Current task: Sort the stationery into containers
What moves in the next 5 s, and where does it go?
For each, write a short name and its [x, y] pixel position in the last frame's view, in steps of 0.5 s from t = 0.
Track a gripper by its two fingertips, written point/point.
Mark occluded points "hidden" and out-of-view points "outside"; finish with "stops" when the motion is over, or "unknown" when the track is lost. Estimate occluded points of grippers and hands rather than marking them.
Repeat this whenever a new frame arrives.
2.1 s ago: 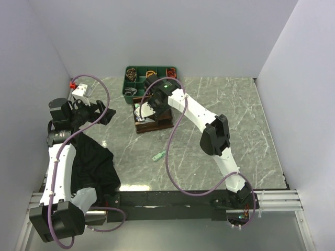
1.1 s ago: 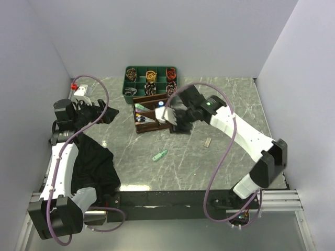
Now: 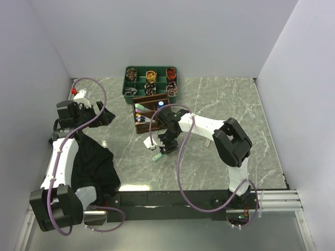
small green highlighter: [160, 155] [159, 155] [159, 156] [161, 146] [165, 135] [163, 126] hidden hidden [161, 123] [161, 124] hidden
robot's right gripper: [167, 154]/[162, 148] [165, 154]/[161, 149] [164, 156]/[162, 153] [161, 142]/[163, 140] [166, 138]/[169, 138] [163, 132]/[166, 132] [162, 127]/[165, 127] [161, 125]/[164, 125] [158, 125]/[165, 125] [165, 130]/[165, 130] [161, 128]/[161, 128]

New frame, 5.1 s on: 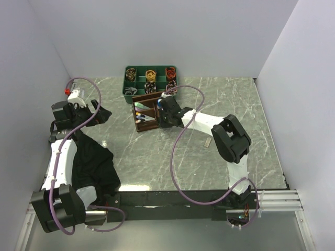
beige eraser: [208, 142] [208, 142] hidden hidden hidden hidden [167, 125] hidden hidden hidden hidden
robot's right gripper: [160, 126]/[160, 126] [172, 136]/[180, 134] [204, 145]/[212, 147] [205, 145]/[211, 147] [205, 142]/[207, 142] [201, 143]/[201, 143] [168, 129]/[168, 129] [164, 130]/[164, 130] [165, 126]/[165, 126] [166, 124]/[167, 124] [162, 124]/[167, 124]

